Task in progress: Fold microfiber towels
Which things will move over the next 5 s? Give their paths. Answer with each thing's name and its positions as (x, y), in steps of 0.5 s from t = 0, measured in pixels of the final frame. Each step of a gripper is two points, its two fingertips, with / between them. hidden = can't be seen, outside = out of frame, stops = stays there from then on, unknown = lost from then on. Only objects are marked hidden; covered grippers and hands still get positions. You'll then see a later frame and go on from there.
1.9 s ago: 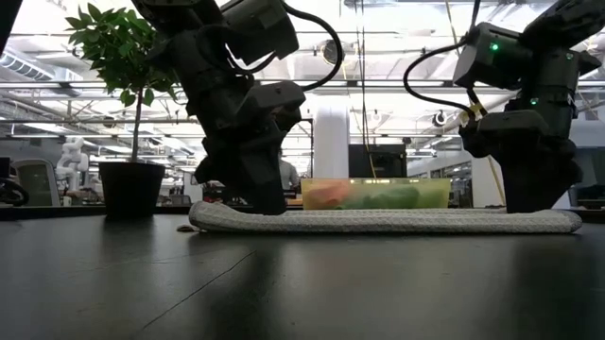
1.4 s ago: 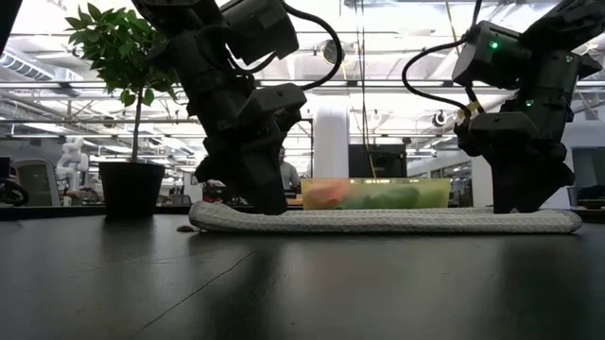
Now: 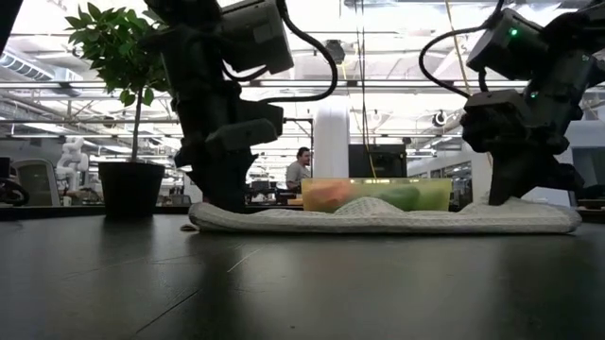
gray microfiber towel: (384, 218) (413, 215) (451, 198) (416, 198) (381, 198) (354, 202) (346, 207) (357, 210) (379, 211) (400, 212) (411, 213)
left gripper: (233, 214)/(240, 212) (251, 214)/(259, 212) (297, 214)/(304, 212) (296, 214)/(304, 212) (295, 214)/(303, 212) (285, 204)/(292, 201) (262, 187)/(267, 186) (258, 185)/(265, 185) (276, 202)/(284, 201) (293, 218)/(302, 218) (310, 219)/(323, 212)
right gripper: (491, 205)/(497, 205) (504, 187)/(510, 187) (493, 141)/(499, 140) (428, 145)/(433, 146) (362, 149)/(368, 152) (320, 121)/(330, 139) (343, 108)/(351, 133) (385, 129)/(392, 149) (417, 165)/(425, 176) (450, 201)/(459, 202) (443, 197)/(451, 198)

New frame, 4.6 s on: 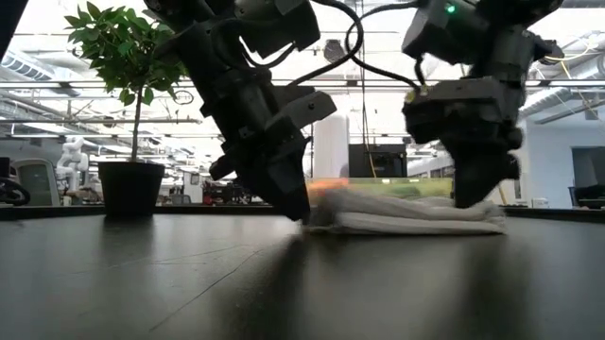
gray microfiber towel: (405, 212) (412, 213) (420, 213) (420, 214) (421, 215) (420, 215) stops
left gripper: (297, 221)/(306, 221) (313, 218)/(327, 210) (329, 215)/(347, 199) (328, 218)/(345, 204) (324, 220)/(340, 208) (321, 221)/(337, 209) stops
right gripper: (457, 208)/(465, 208) (440, 195)/(447, 195) (423, 181)/(429, 182) (387, 187)/(394, 189) (418, 196)/(426, 196) (442, 174)/(447, 174) (460, 193)/(467, 193) (479, 212)/(487, 212) (469, 168)/(474, 169) (417, 154)/(423, 156) (412, 193)/(420, 194)

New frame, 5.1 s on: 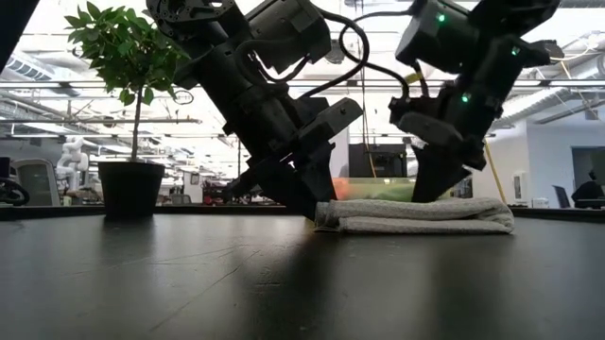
left gripper: (320, 223)/(336, 210) (320, 223)/(336, 210) (320, 223)/(336, 210) (320, 223)/(337, 210) (320, 223)/(337, 209) (321, 223)/(337, 209) (321, 223)/(337, 209) (321, 223)/(337, 209) (327, 221)/(342, 206) stops
right gripper: (413, 203)/(422, 204) (430, 195)/(437, 196) (446, 187)/(453, 187) (463, 180)/(469, 181) (479, 181)/(486, 182) (496, 181)/(504, 183) (496, 183)/(509, 191) (470, 186)/(497, 211) (453, 187)/(484, 215) (450, 194)/(470, 209) (447, 200)/(459, 207)

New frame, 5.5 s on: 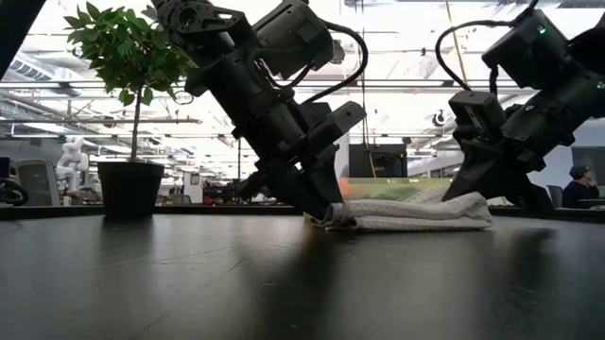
gray microfiber towel: (410, 212) (391, 188) (376, 159) (376, 101) (347, 91) (365, 66) (387, 125) (403, 169) (399, 166) (384, 162) (382, 172)
left gripper: (328, 222)/(343, 207) (312, 166)/(324, 156) (298, 122)/(309, 116) stops
right gripper: (441, 202)/(452, 207) (412, 158)/(421, 162) (387, 111)/(395, 114) (378, 46)/(385, 51) (351, 42)/(357, 46) (383, 28)/(389, 33) (403, 100)/(408, 102) (412, 157)/(417, 157) (406, 152)/(411, 152) (381, 144)/(387, 144) (377, 161)/(383, 162)

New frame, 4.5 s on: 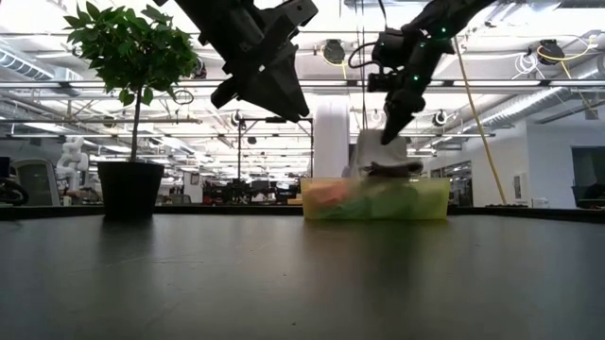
gray microfiber towel: (384, 162) (382, 172) (380, 181) (380, 181) (384, 182) (388, 183) (388, 185) (389, 186) (389, 186) (388, 189) (387, 191)
right gripper: (381, 144)/(387, 144) (377, 161)/(383, 162) (372, 179)/(379, 179) (383, 185)/(390, 185) (383, 180)/(389, 180) (376, 162)/(382, 162) (375, 168)/(381, 169) (372, 175)/(378, 176) (369, 167)/(375, 168) (381, 182)/(387, 182) (380, 191)/(388, 192)

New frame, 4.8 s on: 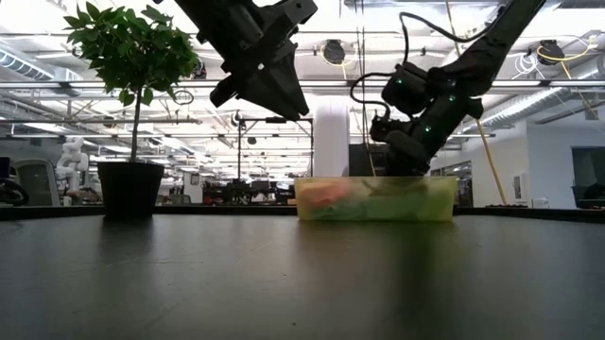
gray microfiber towel: (388, 192) (387, 191) (387, 190) (389, 189) (394, 188) (399, 186) (385, 187) (374, 187) stops
translucent yellow-green bin: (374, 198) (374, 198) (374, 198) (376, 198) (379, 198) (382, 197) (369, 198) (358, 198) stops
left gripper: (296, 122)/(308, 115) (296, 122)/(308, 115) (296, 122)/(308, 115) (295, 122)/(308, 116) (295, 123)/(307, 116) (294, 124)/(306, 117) (294, 124)/(306, 117) (278, 123)/(289, 116) (237, 121)/(245, 112) (197, 119)/(202, 108) (177, 119)/(181, 108)
right gripper: (386, 192)/(393, 193) (371, 189)/(379, 191) (357, 186)/(365, 189) (376, 186)/(384, 188) (418, 186)/(426, 187) (460, 187)/(467, 186) (439, 184)/(445, 184) (420, 160)/(426, 162) (429, 106)/(434, 109) (439, 52)/(442, 56) (458, 48)/(461, 52)

